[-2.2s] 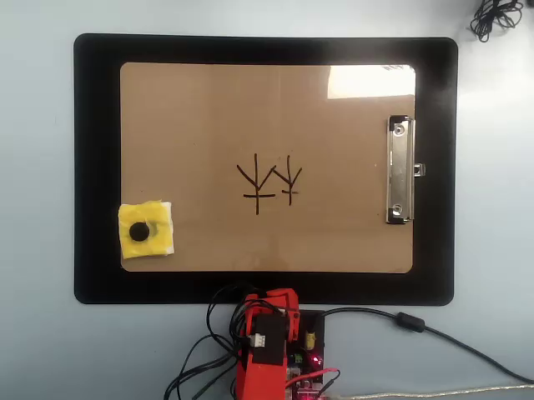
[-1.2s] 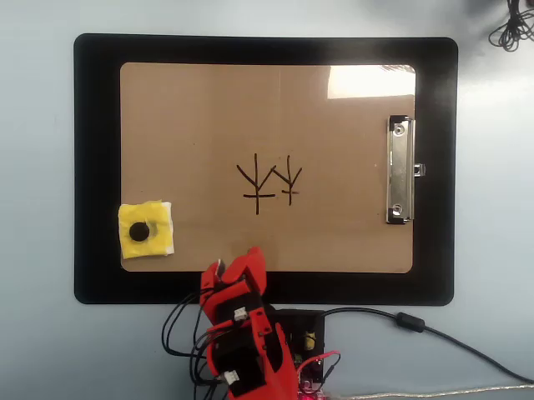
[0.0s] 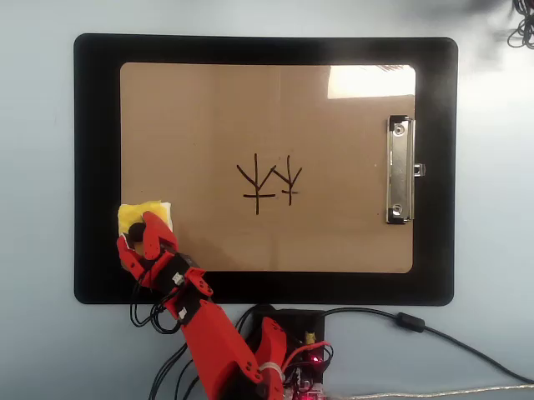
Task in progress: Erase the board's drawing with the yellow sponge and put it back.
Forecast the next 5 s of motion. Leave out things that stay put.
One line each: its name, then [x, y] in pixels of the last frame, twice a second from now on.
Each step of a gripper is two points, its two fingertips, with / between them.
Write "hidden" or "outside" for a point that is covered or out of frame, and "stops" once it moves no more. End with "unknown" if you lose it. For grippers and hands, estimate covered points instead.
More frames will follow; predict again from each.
yellow sponge: [146, 229] [195, 222] [243, 215] [292, 208] [293, 196] [290, 210] [296, 181] [295, 169] [283, 193] [282, 180] [281, 172]
red robot gripper: [123, 235]/[147, 212] [176, 221]/[200, 207] [230, 208]/[253, 203] [284, 194]/[305, 198] [290, 174]/[306, 177] [287, 189]/[301, 192] [293, 160]/[307, 163] [293, 148]/[306, 151] [279, 173]/[294, 174] [278, 158]/[293, 160] [277, 150]/[291, 152]

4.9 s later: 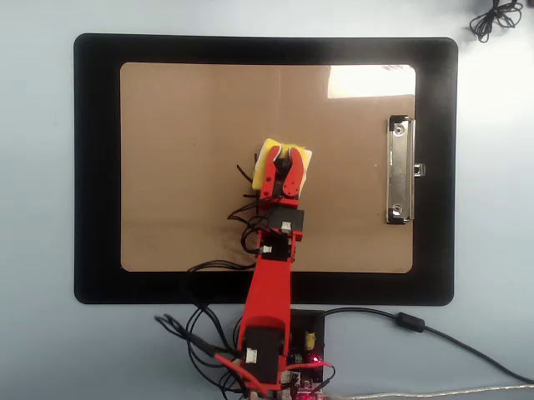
yellow sponge: [282, 169] [269, 167] [260, 172] [257, 188] [251, 188] [247, 197] [253, 230] [256, 218] [259, 207] [264, 194] [271, 180]
red robot gripper: [278, 146]/[292, 148] [263, 145]/[277, 146] [252, 150]/[267, 150] [249, 167]/[263, 167] [243, 166]/[257, 166] [238, 175]/[252, 174] [245, 210]/[259, 209] [249, 198]/[263, 198] [253, 187]/[268, 187] [259, 174]/[273, 174] [266, 160]/[280, 160]

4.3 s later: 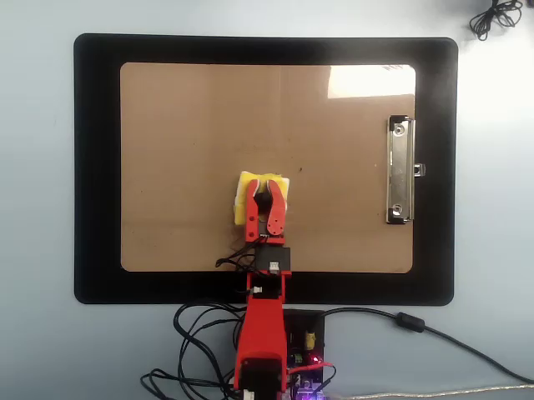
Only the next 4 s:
yellow sponge: [261, 200] [268, 186] [275, 172] [268, 167] [204, 199] [140, 230] stops
red robot gripper: [256, 180]/[270, 180] [263, 165]/[277, 166] [270, 151]/[285, 152] [262, 146]/[276, 147] [189, 180]/[204, 175] [117, 214]/[133, 204] [198, 254]/[215, 248] [249, 285]/[266, 281] [253, 296]/[269, 292]

